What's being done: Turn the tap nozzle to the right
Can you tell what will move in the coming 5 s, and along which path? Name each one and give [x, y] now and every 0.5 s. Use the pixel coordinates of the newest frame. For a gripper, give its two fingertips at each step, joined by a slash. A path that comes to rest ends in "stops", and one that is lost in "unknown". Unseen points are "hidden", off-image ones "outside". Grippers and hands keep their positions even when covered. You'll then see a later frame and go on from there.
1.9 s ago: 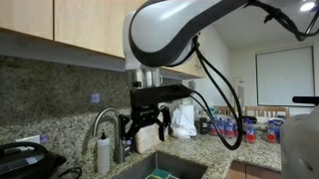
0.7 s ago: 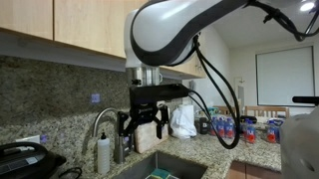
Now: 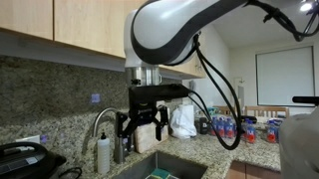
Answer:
gripper: [158, 140]/[131, 148] [147, 145]/[120, 155] [111, 164]/[79, 172] [99, 171]/[72, 172] outside [124, 173]/[104, 169] [125, 169]/[107, 163] [125, 151]/[110, 145] [115, 151]/[100, 146] [114, 141]/[99, 136] [112, 143]/[99, 138]

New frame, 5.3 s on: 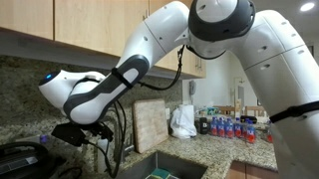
gripper: [111, 140]/[98, 134] [108, 139]/[95, 134] [106, 137]/[94, 132] [104, 135]/[93, 130] [98, 135]/[85, 132] [99, 127]/[86, 124] [106, 121]/[94, 118] [108, 124]/[97, 121] [108, 127]/[98, 124] [112, 129]/[102, 126] [114, 134]/[104, 131]

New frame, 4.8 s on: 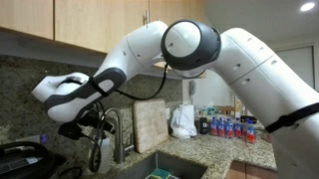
curved steel tap nozzle: [110, 124] [112, 124] [114, 124] [115, 124] [116, 124] [117, 124] [118, 124] [119, 124] stops
gripper: [114, 132]/[104, 129] [115, 137]/[104, 133] [120, 138]/[110, 133] [124, 138]/[114, 133] [124, 138]/[114, 133] [123, 140]/[114, 134] [123, 141]/[114, 134] [126, 141]/[119, 134] [129, 141]/[123, 133] [129, 141]/[122, 134] [125, 140]/[118, 133]

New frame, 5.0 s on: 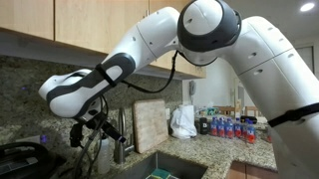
curved steel tap nozzle: [121, 124] [121, 124] [124, 124] [126, 124] [130, 124] [133, 124] [134, 124] [134, 124] [134, 124] stops
gripper: [125, 140]/[118, 133] [131, 134]/[126, 127] [139, 131]/[134, 125] [142, 129]/[138, 123] [149, 126]/[146, 120] [154, 123]/[153, 118] [160, 122]/[159, 117] [160, 121]/[159, 116] [159, 123]/[158, 117] [161, 130]/[159, 123] [161, 145]/[161, 137]

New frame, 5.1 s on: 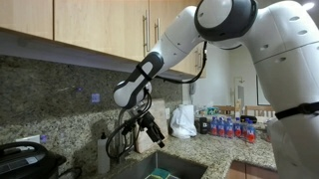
gripper: [163, 146]/[164, 139] [160, 150]/[162, 140] [144, 149]/[149, 138] [138, 156]/[149, 144] [150, 158]/[165, 148] [150, 165]/[166, 157] [154, 166]/[171, 160] [162, 138]/[177, 136] [159, 116]/[172, 114] [153, 117]/[166, 114] [156, 124]/[169, 121]

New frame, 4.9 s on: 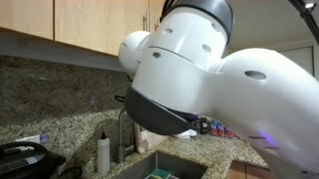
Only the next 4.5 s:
gripper: [155, 122]/[168, 119] [163, 128]/[177, 126] [167, 120]/[180, 117] [158, 113]/[170, 110] [147, 111]/[159, 107] [146, 113]/[157, 109] [147, 120]/[159, 116] [149, 128]/[161, 124] [139, 123]/[151, 118] [137, 122]/[150, 118]

